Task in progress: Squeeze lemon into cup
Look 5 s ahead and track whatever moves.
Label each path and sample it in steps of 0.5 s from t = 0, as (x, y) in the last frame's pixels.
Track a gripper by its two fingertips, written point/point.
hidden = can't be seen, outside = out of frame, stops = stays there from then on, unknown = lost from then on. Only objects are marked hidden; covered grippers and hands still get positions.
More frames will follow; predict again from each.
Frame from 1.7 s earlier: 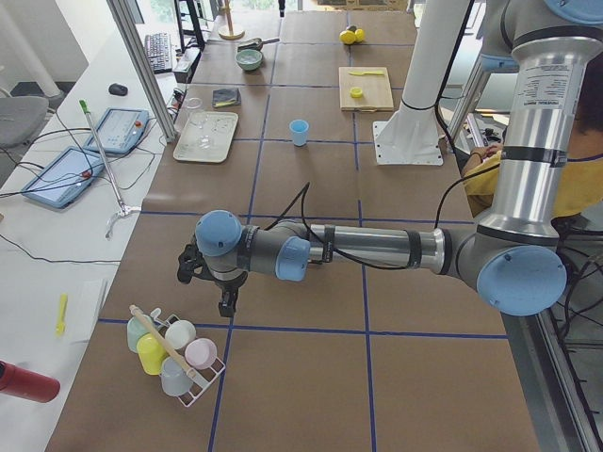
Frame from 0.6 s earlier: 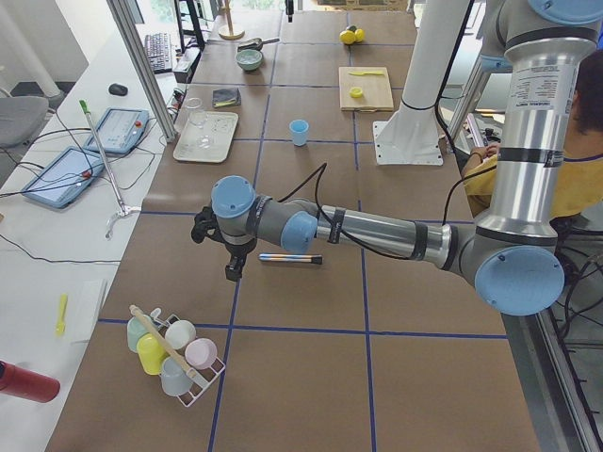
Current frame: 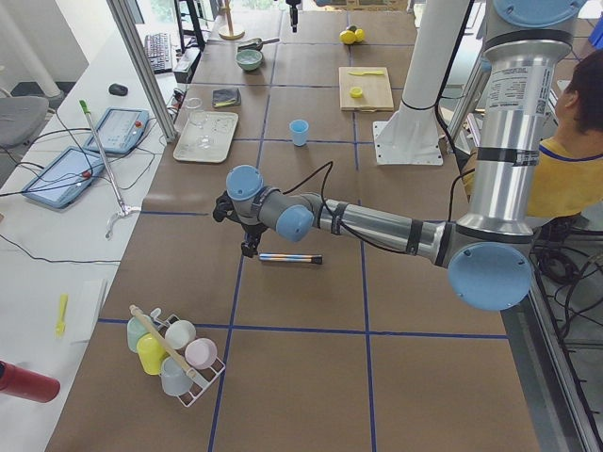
yellow lemon slice: (356, 91) (356, 91) (356, 91) (356, 91) (356, 91) (356, 91) (356, 91) (356, 89) (351, 86) (336, 79) (320, 89)
robot's right gripper: (294, 34)/(292, 28) (318, 70)/(318, 62) (346, 87)/(345, 77) (352, 95)/(351, 84) (354, 98)/(352, 87) (355, 98)/(353, 89) (356, 96)/(354, 90) (355, 94)/(354, 88) (350, 89)/(350, 85) (336, 85)/(336, 82) (315, 95)/(316, 92)

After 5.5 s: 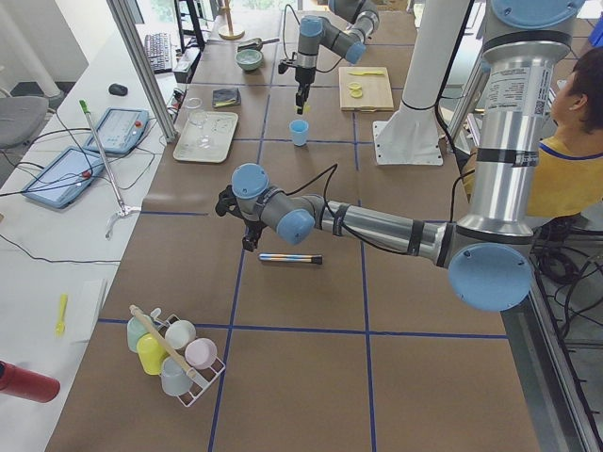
yellow lemon slice: (302, 107) (301, 114) (299, 122) hidden hidden hidden hidden hidden hidden hidden hidden
steel muddler with black tip: (290, 258) (290, 258) (290, 258) (290, 258) (290, 258) (290, 258) (290, 258) (290, 258) (291, 257) (291, 256) (295, 217)
robot's left gripper: (255, 246)/(267, 222) (254, 247)/(267, 222) (254, 246)/(267, 221) (254, 246)/(266, 222) (260, 249)/(267, 225) (258, 262)/(263, 241) (260, 270)/(264, 251) (262, 268)/(267, 250) (266, 266)/(270, 250) (268, 261)/(270, 255) (266, 231)/(269, 224)
robot's right gripper: (298, 116)/(300, 113) (293, 124)/(295, 121) (294, 126)/(296, 122) (295, 124)/(300, 115) (286, 95)/(291, 88) (283, 82)/(287, 74) stops

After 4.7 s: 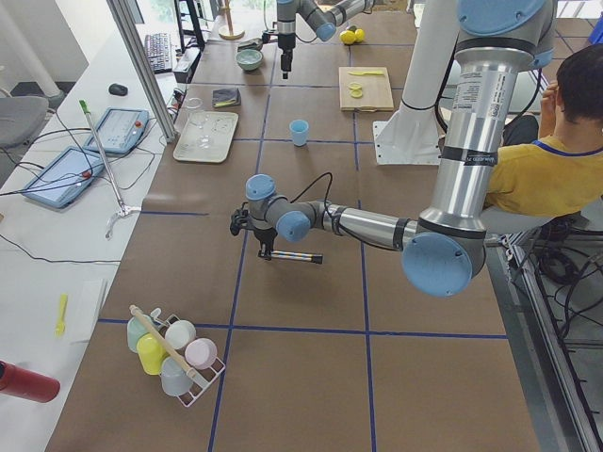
steel muddler with black tip: (291, 256) (296, 198) (301, 139) (300, 115) (297, 102) (296, 99) (295, 107) (295, 114) (296, 112) (298, 110) (288, 90)
robot's left gripper: (268, 258)/(270, 252) (267, 210)/(269, 204) (279, 135)/(282, 130) (283, 95)/(288, 91) (286, 83)/(290, 78) (282, 85)/(286, 80) (281, 93)/(284, 88) (284, 100)/(288, 96) (287, 106)/(291, 101) (286, 94)/(290, 89) (279, 77)/(283, 72)
robot's right gripper: (285, 80)/(288, 73) (286, 76)/(289, 69) (285, 64)/(288, 58) (284, 58)/(288, 53) stops

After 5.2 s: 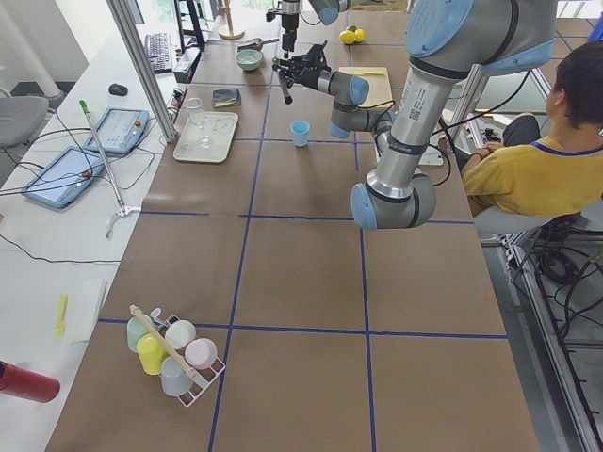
steel muddler with black tip: (283, 81) (269, 113) (256, 144) (259, 176) (269, 207) (278, 238) (283, 252) (284, 255) (286, 258) (287, 261) (287, 263)
robot's left gripper: (271, 67)/(275, 62) (247, 81)/(252, 76) (233, 126)/(237, 122) (239, 171)/(243, 165) (249, 215)/(251, 209) (257, 248)/(259, 242) (258, 258)/(260, 252) (260, 263)/(261, 257) (263, 263)/(265, 257) (265, 268)/(266, 262) (265, 268)/(266, 262)

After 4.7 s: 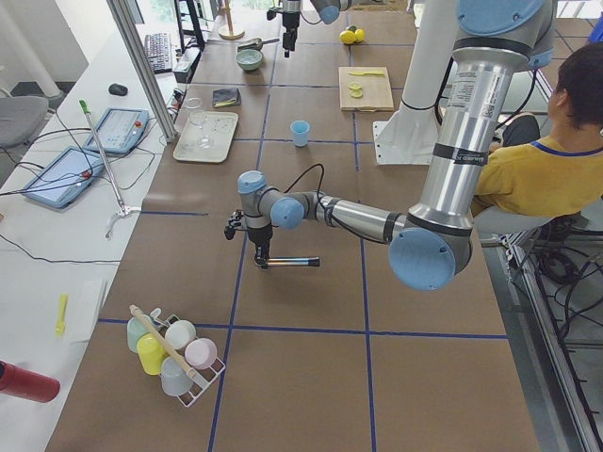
robot's left gripper: (265, 268)/(266, 262) (264, 269)/(266, 261) (257, 262)/(262, 244) (232, 267)/(245, 243) (221, 305)/(239, 277) (231, 334)/(244, 300) (256, 322)/(265, 288) (259, 302)/(270, 272) (261, 302)/(272, 271) (248, 288)/(261, 258) (248, 297)/(260, 266)
robot's right gripper: (286, 59)/(291, 53) (286, 58)/(291, 52) (287, 57)/(292, 52) (286, 46)/(291, 40) (281, 34)/(282, 27) (284, 19)/(284, 13) stops

